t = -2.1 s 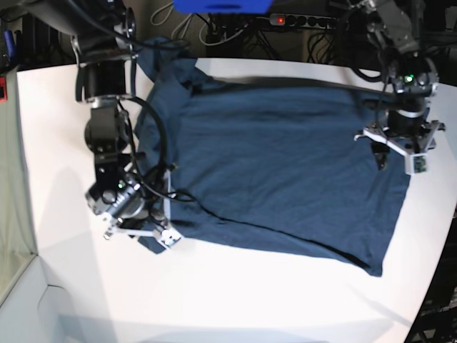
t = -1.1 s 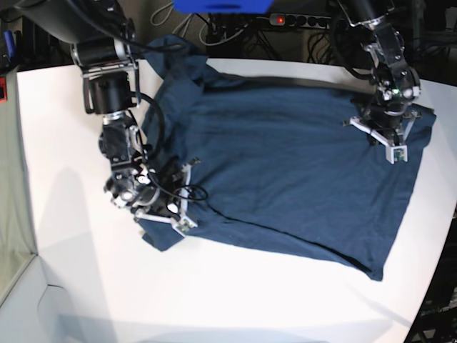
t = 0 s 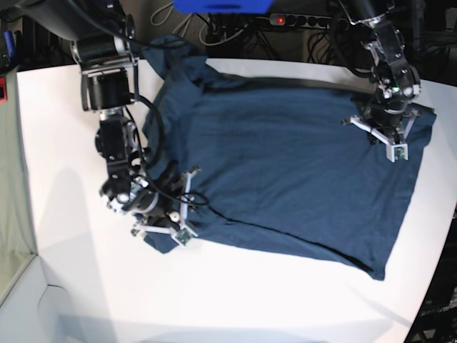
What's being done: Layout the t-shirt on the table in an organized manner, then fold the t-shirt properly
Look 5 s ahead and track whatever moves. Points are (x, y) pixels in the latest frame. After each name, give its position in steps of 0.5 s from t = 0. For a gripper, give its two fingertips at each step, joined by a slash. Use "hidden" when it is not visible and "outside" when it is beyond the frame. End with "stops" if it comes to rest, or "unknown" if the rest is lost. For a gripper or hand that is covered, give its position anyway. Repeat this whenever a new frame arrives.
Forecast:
dark blue t-shirt: (283, 163) (283, 163) (283, 163) (280, 171) (278, 174) (280, 173) (285, 171) (291, 168) (300, 167) (312, 165) (318, 166)
robot's left gripper: (373, 139)/(370, 140) (373, 139)/(370, 140) (376, 139)/(373, 139) (376, 136)/(373, 137) (376, 134)/(373, 134) (378, 134)/(376, 134) (402, 143)/(399, 143) (417, 168)/(414, 168) (360, 156)/(357, 156) (372, 152)/(369, 152) (371, 148)/(369, 148)
robot's right gripper: (195, 209)/(184, 219) (211, 198)/(193, 214) (199, 215)/(198, 216) (195, 287)/(193, 288) (201, 301)/(199, 302) (200, 276)/(175, 290) (183, 203)/(158, 225) (187, 200)/(161, 222) (141, 177)/(114, 189) (199, 174)/(173, 190) (262, 195)/(238, 219)

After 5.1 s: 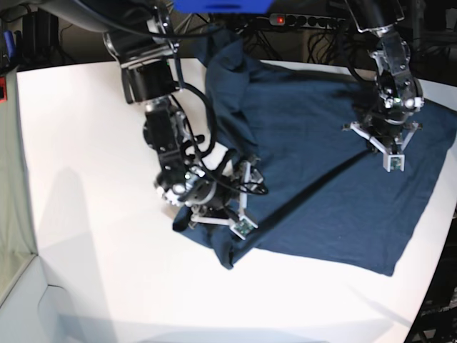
dark blue t-shirt: (318, 166) (318, 166) (318, 166) (317, 166) (310, 166) (303, 165) (297, 164) stops
robot's right gripper: (261, 194)/(238, 217) (229, 215)/(204, 239) (192, 197)/(164, 209) (203, 199)/(176, 211) (199, 216)/(190, 219) (158, 231)/(156, 232) (148, 242)/(146, 243) (142, 216)/(128, 229) (210, 230)/(189, 249) (217, 230)/(194, 241) (233, 215)/(211, 226)

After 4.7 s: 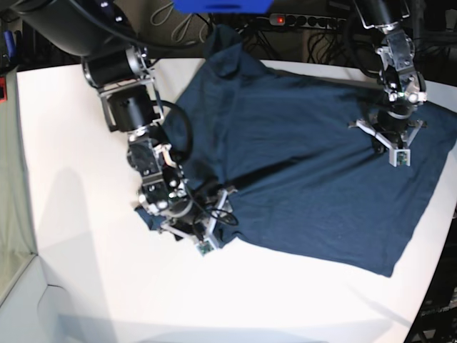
dark blue t-shirt: (297, 163) (297, 163) (297, 164) (294, 166) (291, 170) (292, 169) (287, 175) (271, 191) (260, 209) (263, 219) (266, 218)
robot's left gripper: (377, 147)/(374, 147) (377, 147)/(375, 147) (377, 146)/(375, 146) (378, 145)/(375, 145) (378, 144)/(375, 144) (378, 144)/(375, 144) (372, 161)/(369, 161) (398, 165)/(395, 166) (381, 141)/(378, 142) (379, 153)/(376, 153) (387, 152)/(384, 153)
robot's right gripper: (227, 222)/(204, 233) (226, 219)/(212, 225) (209, 245)/(208, 246) (209, 273)/(207, 274) (217, 294)/(201, 304) (201, 259)/(175, 276) (229, 182)/(201, 202) (205, 187)/(203, 188) (152, 246)/(151, 246) (149, 222)/(125, 233) (164, 162)/(136, 176)

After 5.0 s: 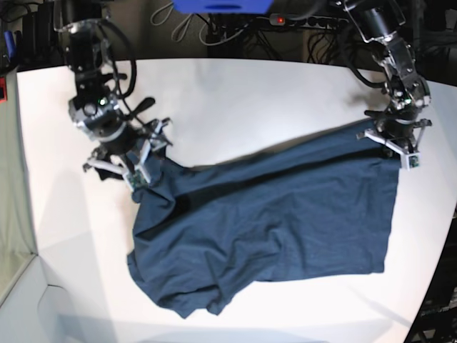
dark blue t-shirt: (266, 218) (266, 217) (266, 216) (265, 214) (264, 213) (264, 213) (264, 213) (263, 211) (261, 205) (261, 200) (261, 200)
robot's left gripper: (387, 152)/(384, 153) (391, 152)/(389, 152) (392, 152)/(389, 152) (397, 151)/(395, 151) (398, 151)/(396, 151) (397, 152)/(394, 152) (397, 151)/(395, 152) (397, 151)/(395, 152) (400, 155)/(398, 155) (411, 157)/(408, 157) (429, 173)/(426, 174)
robot's right gripper: (164, 162)/(136, 176) (174, 130)/(152, 141) (156, 142)/(155, 143) (152, 178)/(151, 179) (127, 191)/(112, 197) (147, 149)/(128, 157) (172, 141)/(154, 148) (146, 155)/(144, 156) (175, 113)/(173, 115) (182, 85)/(169, 103) (131, 111)/(115, 124)

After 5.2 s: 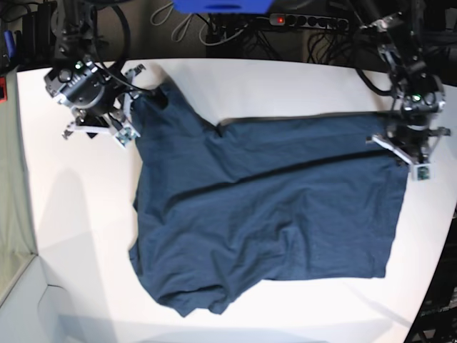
dark blue t-shirt: (261, 199) (263, 199) (286, 185) (286, 185) (276, 189) (260, 193) (259, 191) (265, 184) (269, 180) stops
robot's left gripper: (402, 165)/(399, 165) (383, 136)/(380, 136) (418, 133)/(416, 133) (425, 158)/(422, 158) (422, 151)/(419, 151) (404, 138)/(401, 138) (403, 127)/(400, 127) (433, 131)/(431, 131) (437, 147)/(434, 147) (435, 94)/(418, 92) (447, 101)/(412, 100)
robot's right gripper: (131, 113)/(115, 127) (126, 117)/(110, 130) (157, 114)/(139, 126) (199, 143)/(195, 146) (174, 165)/(173, 165) (110, 206)/(109, 206) (130, 151)/(120, 156) (138, 128)/(129, 133) (159, 108)/(143, 119) (157, 98)/(138, 111) (157, 97)/(138, 111)

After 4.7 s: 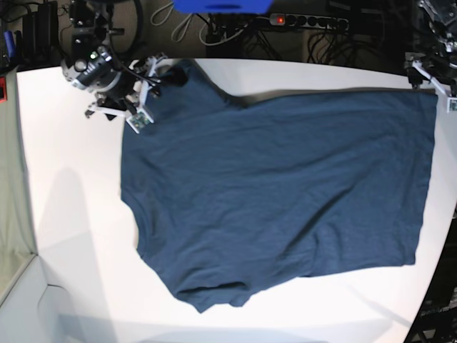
dark blue t-shirt: (269, 180) (269, 180) (269, 181) (269, 181) (273, 182) (268, 185) (261, 189) (257, 190) stops
robot's left gripper: (449, 90)/(415, 86) (443, 99)/(409, 99) (439, 103)/(406, 106) (415, 114)/(407, 114) (430, 124)/(428, 124) (440, 141)/(438, 141) (410, 210)/(408, 210) (384, 252)/(378, 253) (397, 262)/(379, 268) (381, 236)/(364, 242) (373, 230)/(358, 236)
robot's right gripper: (157, 97)/(138, 111) (157, 94)/(138, 108) (157, 97)/(138, 110) (157, 97)/(138, 110) (157, 97)/(138, 111) (156, 107)/(137, 121) (155, 113)/(136, 126) (156, 101)/(137, 115) (179, 88)/(161, 104) stops

